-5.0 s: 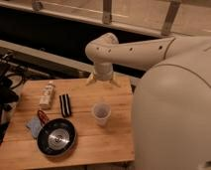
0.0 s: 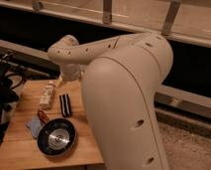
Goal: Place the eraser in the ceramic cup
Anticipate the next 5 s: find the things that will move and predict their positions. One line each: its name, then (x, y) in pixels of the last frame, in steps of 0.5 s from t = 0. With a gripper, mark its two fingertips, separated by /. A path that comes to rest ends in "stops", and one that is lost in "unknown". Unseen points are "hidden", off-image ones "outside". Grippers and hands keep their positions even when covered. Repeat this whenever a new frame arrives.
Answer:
robot's right gripper: (61, 89)/(88, 84) (61, 89)/(88, 84) (61, 89)/(88, 84) (61, 89)/(88, 84) (56, 90)/(83, 85) (55, 92)/(82, 86) (55, 94)/(81, 89) (53, 96)/(80, 91) (52, 96)/(78, 92) (52, 97)/(78, 94) (53, 97)/(79, 95)

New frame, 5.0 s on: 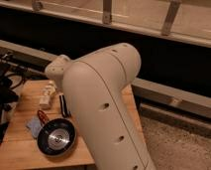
robot's right gripper: (53, 97)/(79, 95) (53, 98)/(78, 98) (53, 99)/(78, 100) (53, 99)/(78, 101) (52, 99)/(76, 100) (51, 102)/(76, 102) (52, 103)/(76, 104) (55, 104)/(73, 105) (57, 102)/(69, 103) (58, 99)/(64, 100) (55, 97)/(66, 98)

